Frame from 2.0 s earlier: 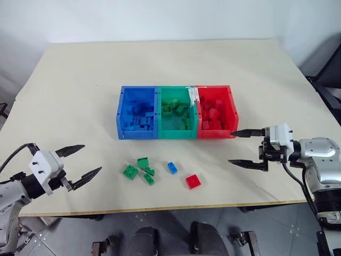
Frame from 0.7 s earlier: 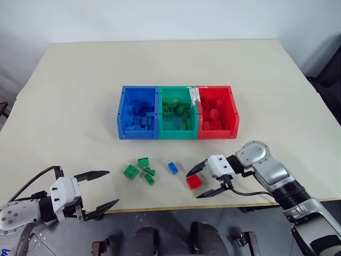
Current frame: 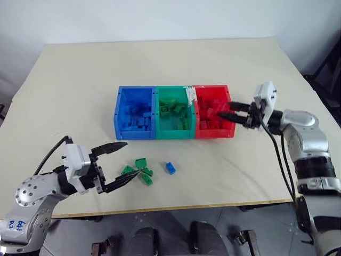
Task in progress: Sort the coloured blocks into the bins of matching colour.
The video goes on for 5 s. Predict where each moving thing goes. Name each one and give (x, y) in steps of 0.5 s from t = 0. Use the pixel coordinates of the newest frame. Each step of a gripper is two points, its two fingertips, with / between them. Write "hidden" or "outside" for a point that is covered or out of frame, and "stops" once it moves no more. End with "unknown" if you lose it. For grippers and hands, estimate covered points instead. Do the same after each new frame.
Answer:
red square block: (224, 108) (213, 116) (209, 115) (212, 116) (211, 115) (207, 115) (207, 115) (207, 115) (209, 115) (213, 116) (215, 116)
small blue block: (170, 168) (173, 168) (169, 167) (172, 167) (166, 157) (144, 119) (142, 122) (142, 122) (144, 121) (148, 120) (150, 120)
green square block: (141, 163) (143, 162) (140, 162) (142, 162) (141, 162) (138, 163) (138, 164) (139, 164) (140, 162) (144, 159) (151, 150)
left gripper: (128, 143)/(141, 170) (132, 140)/(143, 166) (131, 144)/(138, 170) (112, 154)/(122, 180) (108, 157)/(121, 181) (98, 151)/(116, 172) (95, 148)/(113, 168) (98, 148)/(111, 170) (114, 151)/(122, 175) (143, 151)/(146, 172) (146, 157)/(147, 166)
right gripper: (226, 103)/(217, 114) (235, 89)/(221, 107) (237, 133)/(230, 156) (186, 154)/(182, 177) (163, 152)/(161, 163) (141, 109)/(138, 118) (139, 96)/(131, 109) (189, 128)/(187, 149) (221, 144)/(219, 170) stops

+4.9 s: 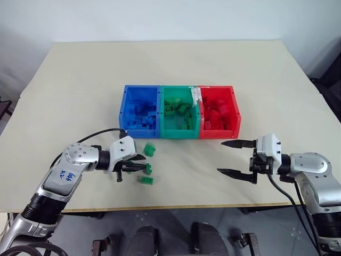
green square block: (149, 150) (159, 151) (163, 151) (165, 150) (168, 150) (172, 145) (181, 122) (183, 110) (178, 112) (183, 112) (182, 112)
small green block: (148, 169) (148, 166) (149, 164) (150, 163) (150, 163) (149, 164) (149, 163) (148, 163) (147, 164) (151, 164) (153, 164)
left gripper: (146, 158)/(147, 167) (146, 151)/(147, 162) (154, 148)/(155, 165) (160, 147)/(163, 164) (163, 146)/(166, 159) (166, 141)/(170, 152) (174, 119)/(179, 131) (167, 108)/(174, 125) (117, 129)/(126, 154) (114, 155)/(118, 181) (138, 167)/(140, 182)
right gripper: (221, 143)/(217, 169) (227, 146)/(221, 171) (232, 148)/(225, 172) (234, 152)/(226, 176) (237, 153)/(228, 177) (241, 152)/(230, 175) (253, 141)/(236, 161) (255, 133)/(236, 152) (232, 133)/(222, 158) (214, 145)/(212, 172) (225, 150)/(221, 177)

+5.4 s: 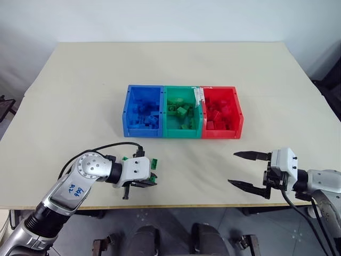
small green block: (150, 179) (168, 136) (177, 115) (174, 126) (176, 126) (177, 126) (177, 126) (176, 126) stops
small green block: (154, 164) (157, 164) (157, 165) (156, 165) (158, 165) (159, 164) (159, 164) (174, 130) (183, 107) stops
left gripper: (157, 177)/(158, 183) (172, 132)/(177, 142) (166, 105)/(175, 122) (125, 130)/(134, 152) (120, 148)/(125, 173) (150, 150)/(151, 174) (164, 156)/(163, 172) (178, 123)/(181, 135) (167, 102)/(174, 121) (125, 122)/(136, 145) (92, 154)/(107, 175)
right gripper: (233, 154)/(228, 180) (242, 147)/(229, 168) (246, 140)/(230, 159) (234, 140)/(223, 162) (226, 146)/(219, 170) (237, 156)/(229, 180) (238, 157)/(229, 183) (248, 142)/(234, 162) (245, 133)/(229, 153) (223, 138)/(215, 162) (204, 147)/(205, 174)

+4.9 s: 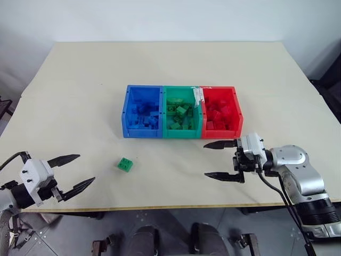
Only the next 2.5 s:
green square block: (125, 165) (124, 166) (132, 158) (150, 146) (169, 133) (189, 120)
left gripper: (80, 155)/(95, 177) (120, 156)/(135, 171) (131, 151)/(142, 161) (127, 145)/(137, 157) (120, 140)/(130, 157) (112, 135)/(123, 156)
right gripper: (203, 147)/(204, 174) (207, 151)/(207, 177) (212, 152)/(211, 177) (218, 150)/(214, 174) (224, 147)/(218, 171) (230, 143)/(222, 167)

